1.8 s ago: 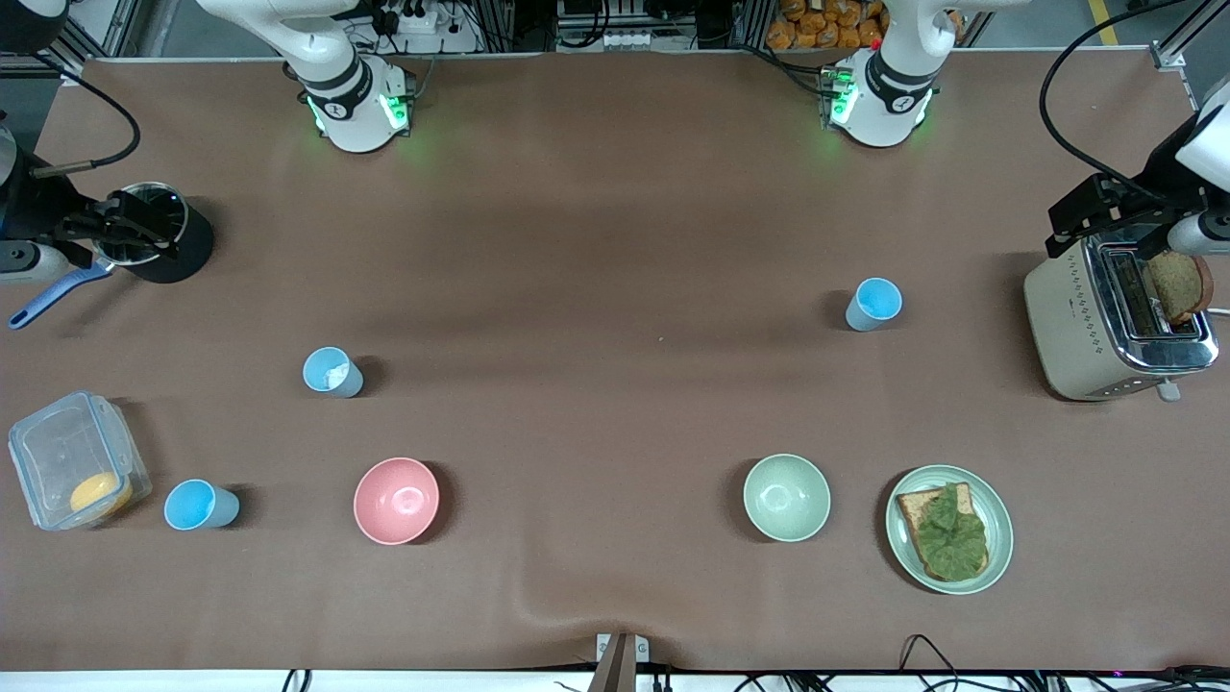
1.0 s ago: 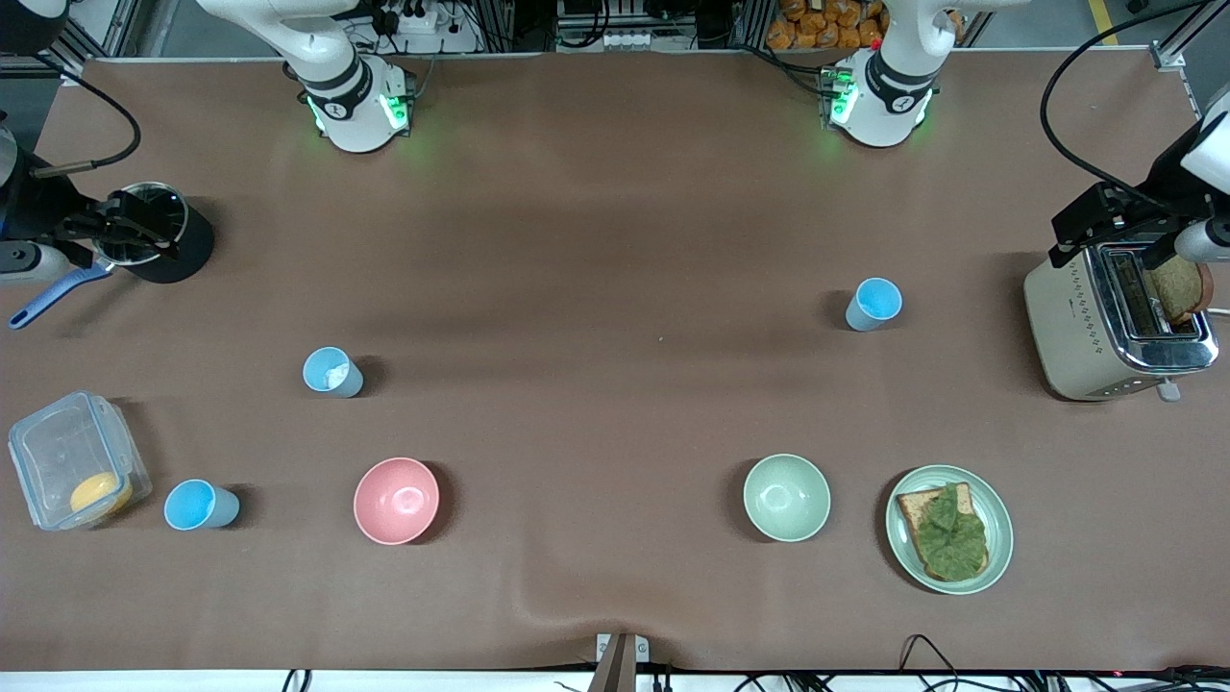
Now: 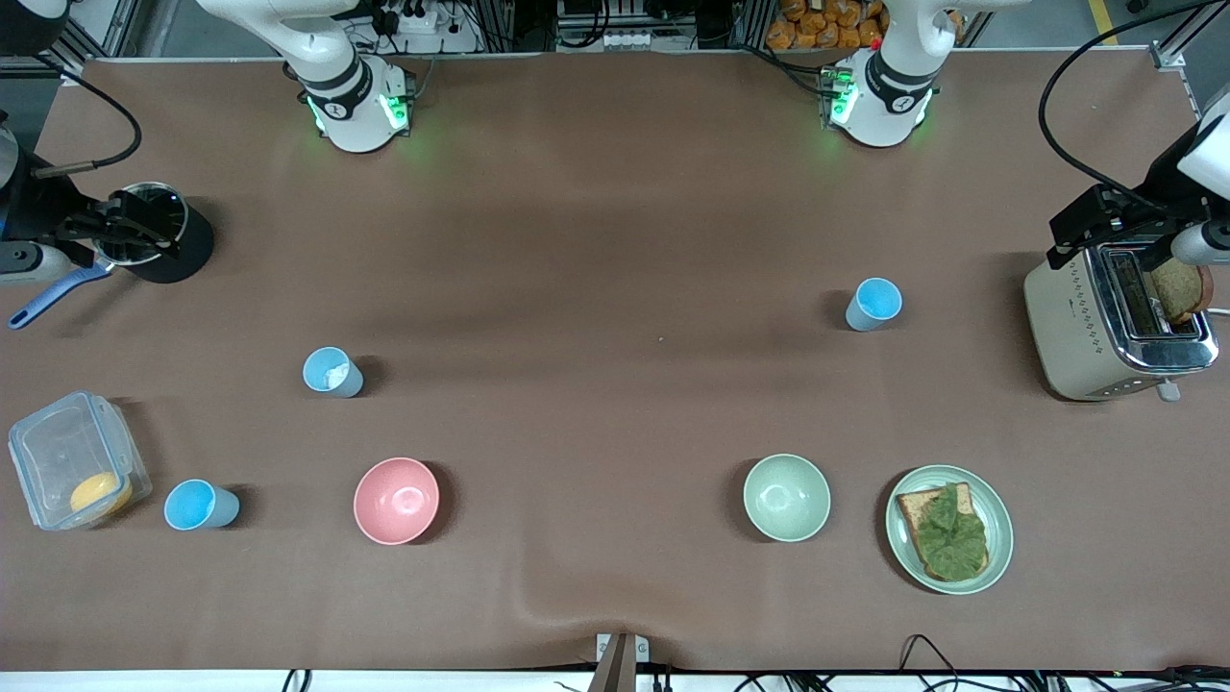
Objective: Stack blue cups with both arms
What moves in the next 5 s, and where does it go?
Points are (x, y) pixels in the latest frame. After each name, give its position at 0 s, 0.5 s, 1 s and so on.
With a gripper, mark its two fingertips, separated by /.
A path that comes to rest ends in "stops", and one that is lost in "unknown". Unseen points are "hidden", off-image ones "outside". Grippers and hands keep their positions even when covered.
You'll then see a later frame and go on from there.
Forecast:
robot's right gripper: (95, 260)/(173, 252) (96, 259)/(174, 252) (96, 259)/(174, 252) (96, 259)/(174, 252) (96, 259)/(174, 252) (96, 259)/(174, 252) (135, 265)/(209, 255) (228, 334)/(290, 325) (260, 357)/(313, 348) (293, 374)/(323, 368) (310, 373)/(312, 372)

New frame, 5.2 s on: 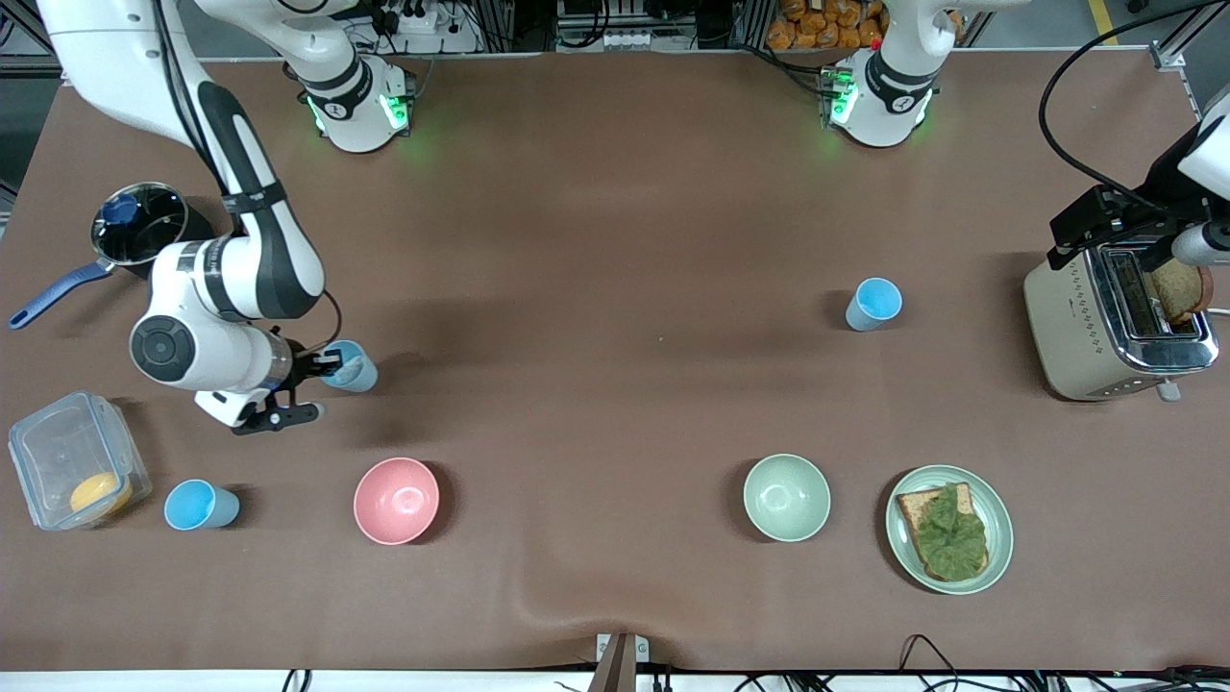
light blue cup: (348, 367) (455, 348) (554, 336) (609, 334) stops
robot's left gripper: (1056, 263)/(1141, 264) (1052, 267)/(1136, 268) (1038, 274)/(1120, 276) (1020, 289)/(1099, 291) (962, 299)/(1035, 304) (887, 315)/(949, 318) (837, 311)/(892, 314) (818, 293)/(869, 295) (822, 294)/(871, 295) (834, 298)/(868, 298) (854, 301)/(856, 301)
robot's right gripper: (327, 370)/(329, 370) (442, 345)/(444, 345) (549, 331)/(550, 332) (589, 332)/(590, 332) (595, 326)/(597, 326) (587, 323)/(605, 325) (484, 307)/(539, 316) (333, 293)/(398, 299) (151, 278)/(218, 271) (113, 267)/(183, 254) (85, 277)/(162, 265)

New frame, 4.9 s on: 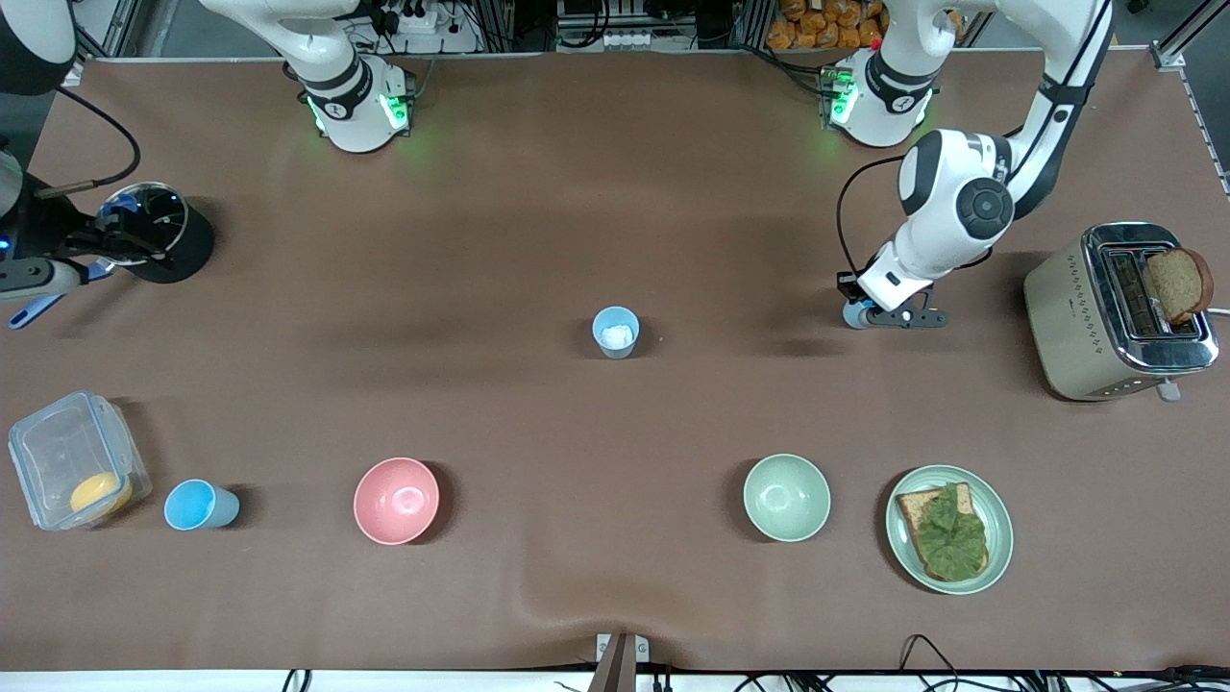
light blue cup: (871, 304) (863, 319) (786, 306) (706, 292) (662, 293) (642, 303) (622, 314) (614, 320) stops
robot's left gripper: (852, 300)/(855, 300) (849, 310)/(851, 311) (780, 298)/(783, 298) (678, 269)/(681, 269) (619, 270)/(622, 271) (605, 294)/(607, 294) (593, 311)/(595, 311) (586, 310)/(595, 310) (588, 314)/(601, 315) (681, 326)/(729, 327) (784, 287)/(855, 284)
robot's right gripper: (90, 276)/(167, 264) (64, 263)/(144, 252) (51, 264)/(131, 255) (51, 272)/(132, 262) (54, 272)/(134, 262) (55, 273)/(135, 264) (56, 274)/(135, 264) stops

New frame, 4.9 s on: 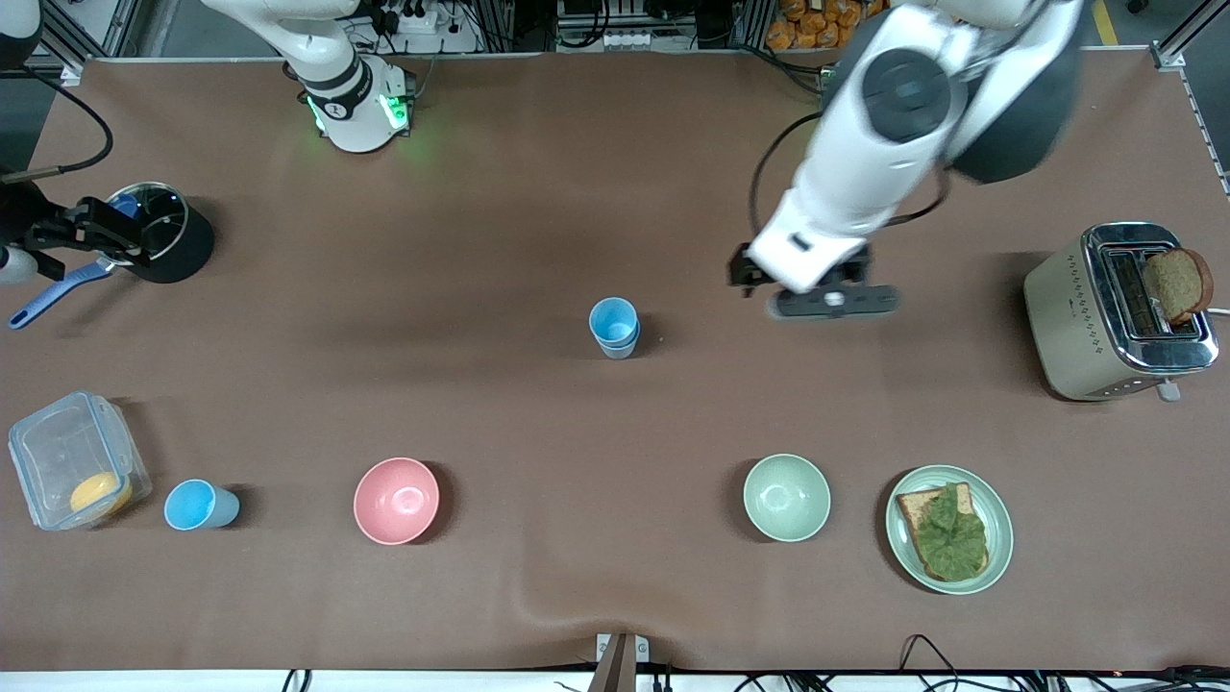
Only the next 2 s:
robot's left gripper: (747, 291)/(816, 288) (922, 248)/(1000, 252) (1014, 222)/(1094, 226) (1018, 216)/(1097, 219) (1035, 216)/(1114, 217)

